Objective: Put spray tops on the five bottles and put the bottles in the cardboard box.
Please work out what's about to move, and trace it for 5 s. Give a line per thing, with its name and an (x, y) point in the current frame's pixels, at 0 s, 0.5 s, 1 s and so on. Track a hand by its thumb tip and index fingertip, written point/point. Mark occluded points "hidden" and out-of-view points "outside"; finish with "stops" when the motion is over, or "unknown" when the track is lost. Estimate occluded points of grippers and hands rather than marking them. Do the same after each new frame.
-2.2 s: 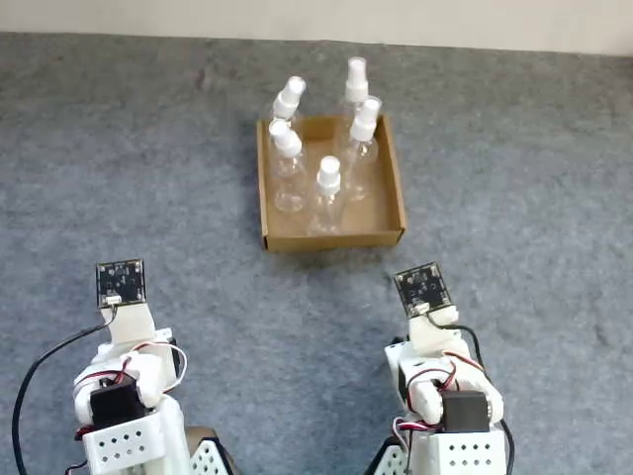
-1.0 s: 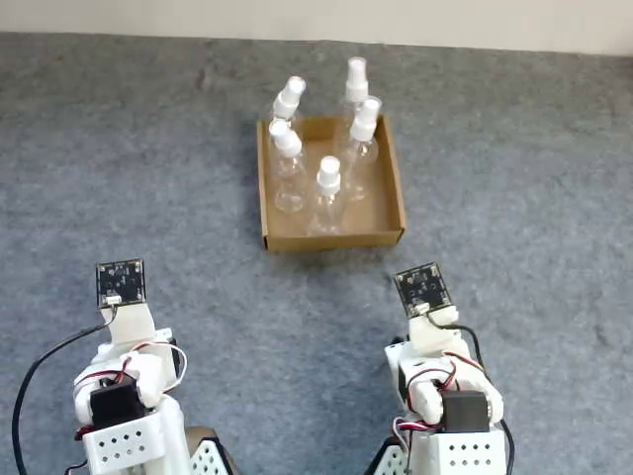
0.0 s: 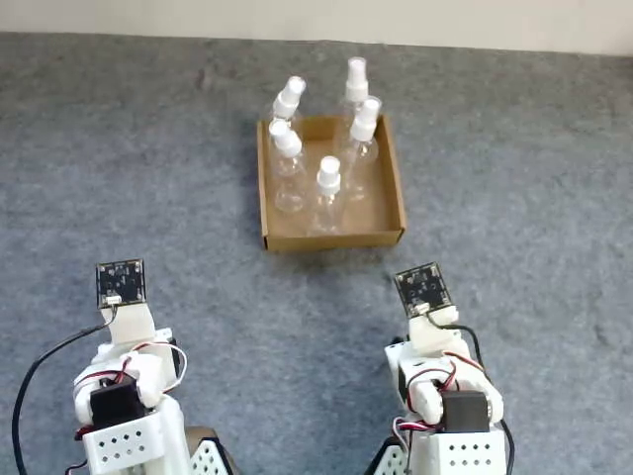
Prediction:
white spray top: (362, 136) (362, 136) (362, 136) (362, 136) (362, 136) (362, 136) (362, 136) (362, 136) (363, 135) (367, 130) (370, 125)

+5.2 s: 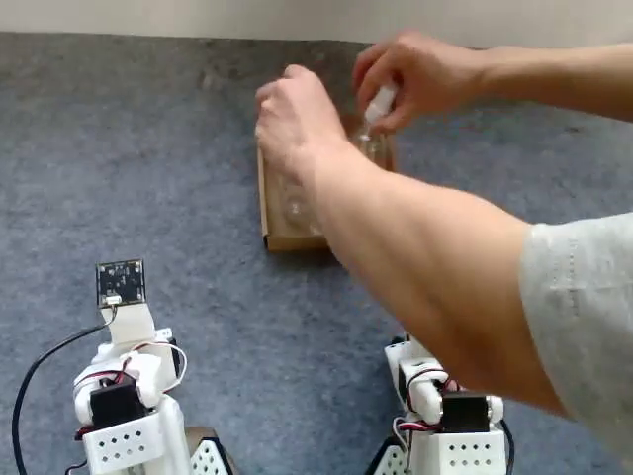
clear plastic bottle: hidden hidden hidden (315, 163) (311, 168) (309, 170) (307, 171) (314, 173) (321, 174) (314, 174) hidden
clear plastic bottle: (294, 192) hidden hidden hidden (288, 201) (268, 215) (247, 230) (262, 249) (277, 269) (276, 305) (275, 305)
clear plastic bottle: (326, 210) (313, 232) (300, 253) (287, 275) (273, 280) (283, 271) (295, 262) (303, 261) (312, 259) (331, 278) (341, 287)
clear plastic bottle: (360, 134) (361, 136) (362, 138) (363, 140) (362, 139) (362, 139) (362, 139) (391, 194) (420, 249) (427, 282) (426, 286)
clear plastic bottle: (364, 164) (357, 166) (351, 168) (344, 170) (343, 180) (343, 178) (343, 176) (369, 214) (395, 251) (382, 287) (383, 292)
white spray top: (291, 153) hidden hidden hidden (212, 255) (212, 263) (213, 272) (224, 265) (234, 257) stops
white spray top: hidden hidden hidden (431, 141) (310, 273) (270, 276) (235, 269) (239, 263) (243, 257) (249, 262) (251, 263)
white spray top: (372, 123) (388, 115) (404, 107) (420, 99) (309, 215) hidden hidden hidden (223, 308) stops
hand on the left: (305, 107)/(291, 87) (271, 89)/(255, 70) (237, 72)/(220, 52) (203, 54)/(184, 35) (219, 196)/(197, 183) (225, 224)/(203, 213) (231, 242)/(208, 234) (276, 246)/(254, 232) (321, 249)/(301, 230) (314, 250)/(295, 234) (305, 204)/(285, 185)
hand on the right: (375, 129)/(362, 107) (396, 113)/(380, 100) (418, 98)/(399, 94) (439, 83)/(417, 87) (326, 213)/(311, 200) (350, 203)/(332, 180) (384, 182)/(363, 150) (405, 204)/(382, 178) (426, 227)/(402, 206) (437, 273)/(421, 239) (456, 276)/(440, 235)

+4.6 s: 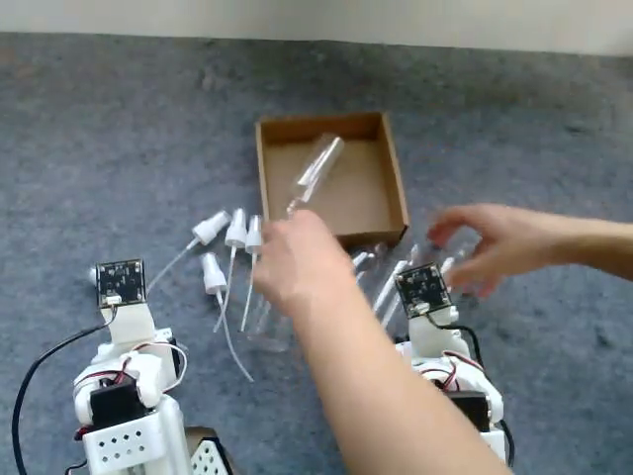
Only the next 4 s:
clear plastic bottle: (315, 175) hidden (316, 292) (292, 292) (289, 329) (283, 324) stops
clear plastic bottle: (276, 305) (275, 305) (274, 305) (273, 305) (263, 299) (257, 295) stops
clear plastic bottle: (433, 284) (424, 286) stops
white spray top: (223, 308) (223, 308) (223, 308) (223, 308) (216, 309) (212, 310) stops
hand on the left: (322, 249)/(303, 232) (301, 193)/(280, 174) (311, 187)/(295, 162) (312, 183)/(295, 158) (321, 252)/(305, 233) outside outside outside outside
hand on the right: (447, 279)/(431, 240) (458, 276)/(442, 233) (460, 281)/(443, 236) (456, 277)/(440, 225) (494, 277)/(465, 222) outside outside outside outside

